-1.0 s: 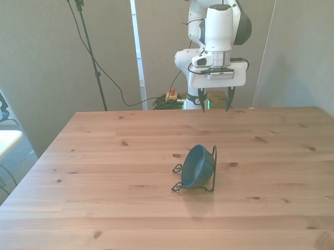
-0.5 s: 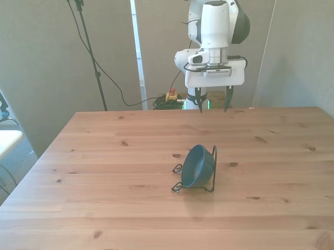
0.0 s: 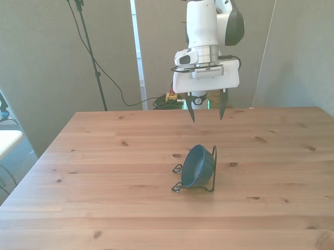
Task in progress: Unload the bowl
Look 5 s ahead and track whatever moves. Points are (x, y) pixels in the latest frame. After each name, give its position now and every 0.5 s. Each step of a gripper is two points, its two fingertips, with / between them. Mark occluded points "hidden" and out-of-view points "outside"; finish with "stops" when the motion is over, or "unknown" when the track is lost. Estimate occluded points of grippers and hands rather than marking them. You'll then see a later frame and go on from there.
blue bowl: (198, 166) (198, 166) (198, 166) (198, 166) (198, 166) (198, 166) (198, 166) (198, 166) (198, 166) (198, 165) (190, 155)
gripper: (195, 120)/(220, 117) (185, 133)/(211, 128) (188, 146)/(214, 139) (193, 150)/(219, 142) (192, 153)/(217, 143) (196, 160)/(221, 148) (198, 159)/(222, 145) (202, 154)/(218, 144) (203, 154)/(210, 150) (204, 148)/(204, 148) (201, 138)/(201, 138)

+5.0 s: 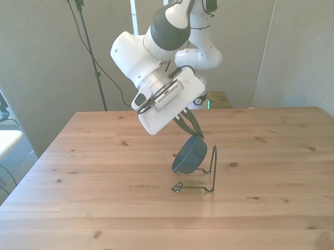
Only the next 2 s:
blue bowl: (190, 155) (203, 138) (207, 136) (204, 135) (204, 136)
gripper: (201, 138)/(201, 138) (218, 119)/(218, 119) (219, 126)/(219, 126) (216, 129)/(216, 129) (215, 135)/(222, 132)

